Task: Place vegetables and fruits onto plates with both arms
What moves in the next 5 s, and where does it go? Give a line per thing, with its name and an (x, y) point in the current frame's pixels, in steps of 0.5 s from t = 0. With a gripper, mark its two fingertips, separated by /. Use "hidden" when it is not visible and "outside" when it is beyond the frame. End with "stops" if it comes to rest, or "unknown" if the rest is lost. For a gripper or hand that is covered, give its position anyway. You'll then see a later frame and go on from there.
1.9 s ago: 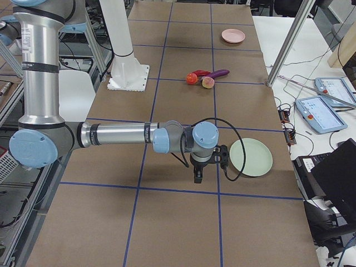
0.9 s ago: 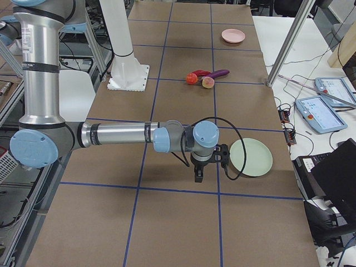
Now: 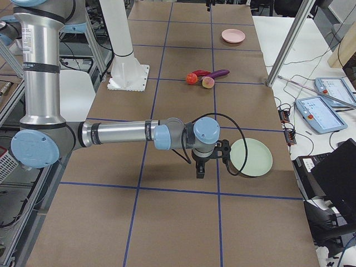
purple eggplant: (217, 74) (217, 74) (217, 74) (217, 74) (217, 74) (218, 74) (220, 73) (229, 59) (233, 47) (237, 35) (239, 27)
robot's left gripper: (213, 6)/(209, 11) (212, 27)/(211, 34) (219, 49)/(221, 56) (221, 61)/(224, 67) (220, 67)/(223, 74) (218, 71)/(221, 77) (223, 70)/(224, 73) (232, 58)/(235, 60) (239, 42)/(241, 44) (242, 29)/(244, 32) (244, 22)/(245, 25)
robot's right gripper: (199, 155)/(199, 174) (199, 154)/(199, 173) (200, 154)/(200, 173) (201, 152)/(202, 171) (202, 151)/(203, 170) (202, 149)/(204, 168) (206, 144)/(208, 163) (218, 127)/(220, 146) (223, 97)/(224, 113) (220, 80)/(220, 93) (220, 70)/(218, 81)

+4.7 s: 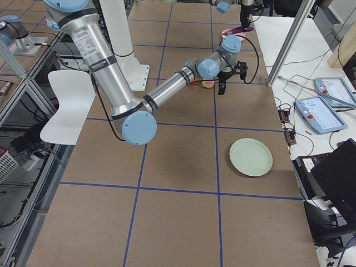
purple eggplant: (239, 31) (240, 25) (241, 19) (241, 18) (241, 18) (241, 18) (239, 20) (236, 24) (233, 28) stops
yellow-pink peach: (208, 82) (208, 82) (208, 82) (208, 82) (208, 82) (208, 82) (211, 79) (220, 73) (230, 68) (239, 73) (248, 88)
robot's left gripper: (243, 26)/(244, 29) (244, 21)/(245, 24) (244, 18)/(245, 21) (244, 17)/(245, 20) (244, 17)/(245, 20) (244, 17)/(245, 20) (243, 18)/(244, 21) (239, 24)/(240, 27) (237, 27)/(237, 30) (236, 24)/(236, 32) (239, 24)/(239, 32)
robot's right gripper: (219, 76)/(219, 88) (220, 69)/(218, 80) (216, 70)/(213, 79) (210, 74)/(208, 82) (209, 76)/(207, 85) (208, 78)/(206, 86) (208, 78)/(207, 85) (218, 67)/(216, 75) (229, 63)/(226, 72) (237, 68)/(235, 76) (246, 84)/(246, 93)

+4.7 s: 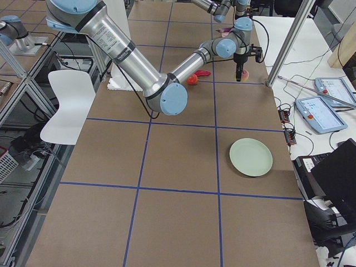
yellow-pink peach: (242, 75) (252, 95) (256, 113) (255, 129) (252, 143) (247, 148) stops
robot's left gripper: (237, 24)/(237, 32) (240, 24)/(240, 32) (241, 26)/(242, 33) (233, 35)/(235, 41) (222, 44)/(226, 51) (220, 47)/(223, 53) (217, 50)/(221, 57) (209, 58)/(212, 65) (201, 66)/(204, 73) (199, 68)/(201, 76) (197, 71)/(199, 77)
robot's right gripper: (240, 72)/(239, 81) (249, 91)/(250, 100) (255, 110)/(259, 119) (257, 127)/(261, 137) (246, 140)/(250, 149) (241, 144)/(245, 153) (247, 139)/(253, 151) (248, 122)/(253, 135) (244, 107)/(247, 120) (241, 98)/(243, 111) (238, 92)/(239, 105)

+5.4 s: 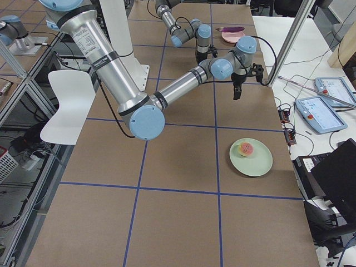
red chili pepper: hidden hidden hidden (231, 34) (233, 32) (236, 30) (239, 29) (241, 29) (241, 31) (241, 32) (240, 34)
round red fruit: hidden (191, 79) (191, 79) (191, 79) (191, 79) (191, 79) (191, 79) (193, 78) (199, 75) (204, 72) (214, 69)
robot's left gripper: (200, 71)/(200, 74) (211, 59)/(212, 62) (220, 46)/(221, 49) (227, 35)/(228, 38) (230, 31)/(231, 34) (231, 30)/(232, 33) (233, 30)/(234, 33) (238, 27)/(239, 30) (239, 29)/(240, 31) stops
robot's right gripper: (235, 86)/(236, 100) (229, 74)/(228, 86) (218, 69)/(216, 80) (208, 66)/(206, 76) (202, 68)/(199, 77) (197, 71)/(195, 80) (194, 73)/(192, 81) (191, 74)/(189, 82) (193, 74)/(192, 81) (203, 67)/(201, 75) (212, 64)/(210, 72)

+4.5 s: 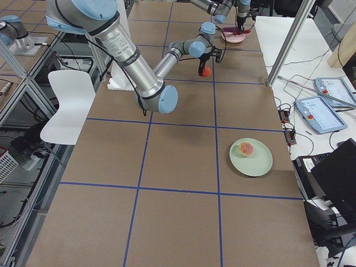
round red fruit: (204, 72) (214, 69) (227, 78) (242, 97) (258, 117) (261, 132) (261, 147) (261, 159) (259, 160) (257, 160) (256, 161)
robot's left gripper: (238, 31)/(239, 34) (239, 30)/(239, 34) (241, 25)/(241, 34) (242, 22)/(243, 30) (240, 21)/(241, 29) (236, 23)/(238, 31) (235, 24)/(237, 32) (234, 25)/(237, 33) (234, 25)/(236, 33) (229, 22)/(230, 29) (217, 16)/(216, 22)
robot's right gripper: (203, 68)/(200, 75) (212, 64)/(209, 72) (224, 64)/(222, 73) (239, 81)/(239, 91) (253, 110)/(256, 121) (258, 136)/(263, 148) (258, 151)/(263, 163) (254, 155)/(260, 166) (254, 151)/(261, 164) (256, 132)/(262, 146) (242, 111)/(247, 127)

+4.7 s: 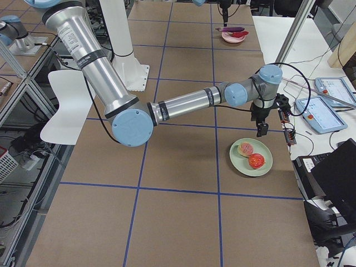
robot's left gripper: (224, 20)/(225, 27) (215, 12)/(214, 18) outside/(212, 5) outside outside outside outside stops
robot's right gripper: (253, 122)/(259, 137) (236, 112)/(239, 128) (220, 126)/(221, 144) (209, 139)/(209, 158) (205, 146)/(203, 165) (202, 152)/(200, 171) (200, 159)/(199, 177) (198, 160)/(198, 179) (197, 158)/(196, 177) stops

